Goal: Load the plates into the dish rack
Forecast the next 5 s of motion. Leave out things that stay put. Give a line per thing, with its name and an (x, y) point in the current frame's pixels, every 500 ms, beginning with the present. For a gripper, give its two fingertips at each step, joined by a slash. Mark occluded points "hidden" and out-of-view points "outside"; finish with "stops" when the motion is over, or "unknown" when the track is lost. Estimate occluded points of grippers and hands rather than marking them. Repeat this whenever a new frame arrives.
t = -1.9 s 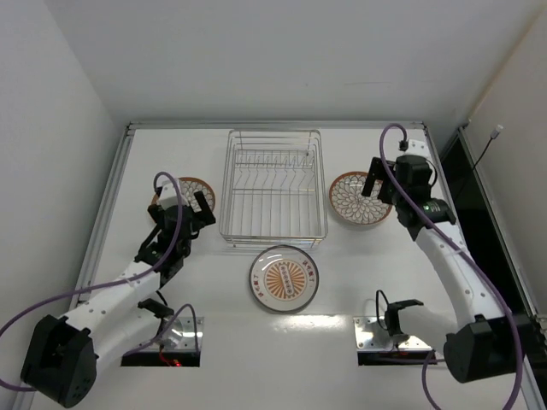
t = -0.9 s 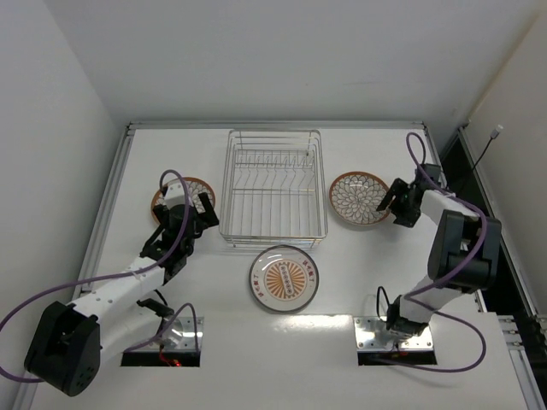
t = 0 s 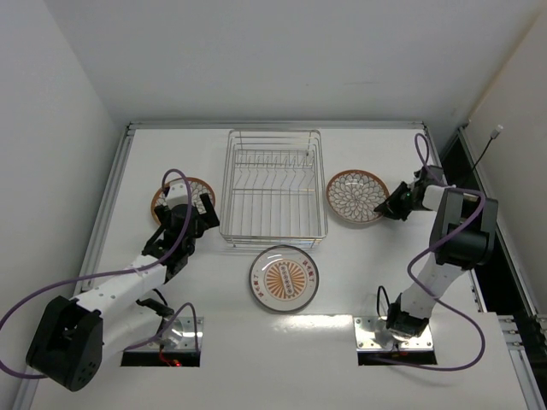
brown-rimmed floral plate: (358, 196) (366, 189) (379, 162) (342, 152) (320, 149) (313, 152) (308, 154) (305, 159) stops
robot's left gripper: (184, 215)/(212, 208) (184, 214)/(212, 207) (183, 213)/(212, 206) (184, 215)/(212, 208) (184, 215)/(213, 208) (184, 216)/(213, 209) (185, 216)/(213, 209) (185, 216)/(213, 209) (185, 215)/(213, 208) (183, 217)/(212, 209) (182, 204)/(209, 193)
robot's right gripper: (377, 210)/(378, 211) (398, 202)/(398, 202) (400, 169)/(401, 170) (355, 146)/(355, 147) (339, 142)/(340, 142) (328, 145)/(329, 145) (318, 152)/(320, 152) (310, 161)/(318, 161) (303, 166)/(320, 166) (306, 154)/(338, 158) (303, 178)/(336, 179)

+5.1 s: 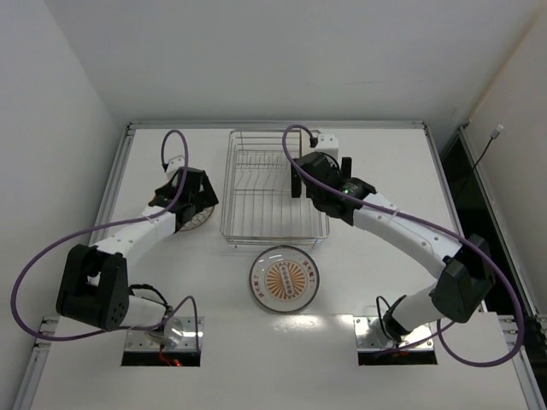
orange sunburst plate: (284, 278) (284, 278) (284, 278) (281, 278) (278, 274) (308, 245) (310, 175) (291, 142) (293, 142) (291, 159) (293, 160)
robot's left gripper: (183, 208)/(209, 197) (172, 194)/(197, 179) (180, 208)/(203, 194) (178, 214)/(202, 203) (180, 218)/(205, 208) (186, 222)/(210, 213) (199, 221)/(223, 216) (204, 220)/(228, 216) (196, 221)/(222, 215) stops
robot's right gripper: (302, 182)/(334, 182) (318, 225)/(347, 226) (311, 267)/(333, 271) (302, 275)/(310, 278) (307, 272)/(307, 272) (341, 231)/(341, 231) (336, 162)/(336, 162) (303, 132)/(303, 132) (296, 130)/(296, 130) (288, 150)/(288, 150) (289, 153)/(294, 151)

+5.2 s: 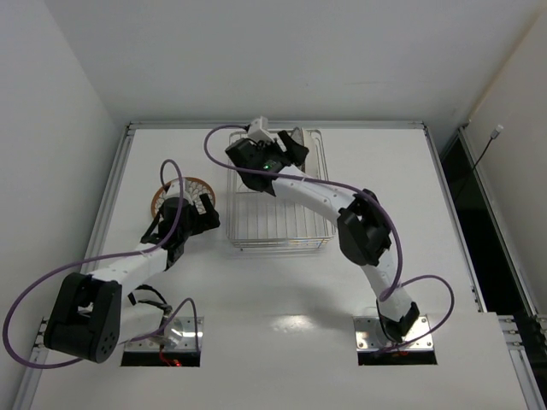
brown-rimmed floral plate: (183, 204) (183, 204) (183, 204) (183, 204) (178, 205) (173, 206) (173, 206) (170, 205) (164, 206) (177, 193) (192, 177)
robot's left gripper: (193, 220)/(218, 213) (187, 221)/(214, 214) (179, 211)/(206, 201) (197, 210)/(220, 206) (205, 202)/(207, 201) (202, 201)/(205, 200) (187, 202)/(213, 198) (197, 200)/(208, 199) (192, 205)/(193, 205) (213, 183)/(213, 183) (209, 158)/(209, 158)
robot's right gripper: (290, 154)/(307, 148) (298, 147)/(328, 142) (321, 173)/(356, 170) (326, 181)/(361, 178) (326, 182)/(361, 179) (327, 187)/(361, 183) (330, 192)/(364, 188) (330, 193)/(364, 189) (330, 193)/(365, 189) (332, 196)/(367, 191) (334, 197)/(369, 192)

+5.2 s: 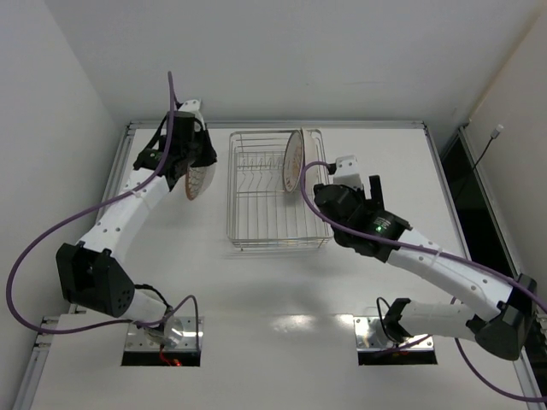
brown-rimmed floral plate: (200, 169) (232, 143) (264, 137) (276, 151) (275, 153) (281, 148) (287, 149) (285, 157) (284, 161) stops
robot's left gripper: (216, 153)/(217, 153) (240, 134)/(240, 134) (269, 127)/(269, 127) (283, 138)/(283, 138) (281, 136)/(281, 136) (281, 135)/(281, 135) (289, 137)/(289, 137) (286, 146)/(286, 146) (290, 148)/(290, 148) (285, 144)/(306, 137) (286, 146)/(308, 139)

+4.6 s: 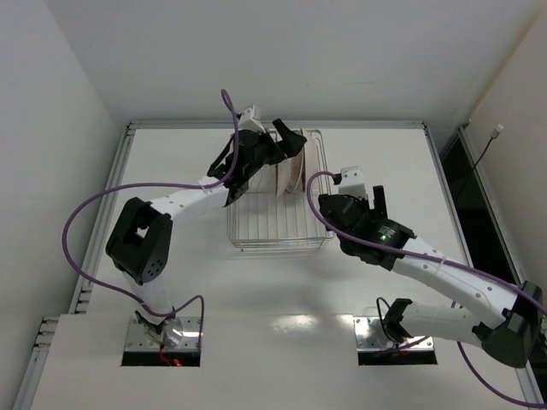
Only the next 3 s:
robot's left gripper: (285, 145)/(306, 138) (286, 146)/(308, 140) (284, 147)/(307, 142) (277, 148)/(301, 145) (260, 137)/(285, 136) (205, 135)/(238, 133) unknown
robot's right gripper: (338, 209)/(372, 205) (338, 209)/(372, 205) (337, 210)/(371, 205) (330, 204)/(363, 200) (333, 197)/(367, 195) (341, 185)/(377, 185) unknown

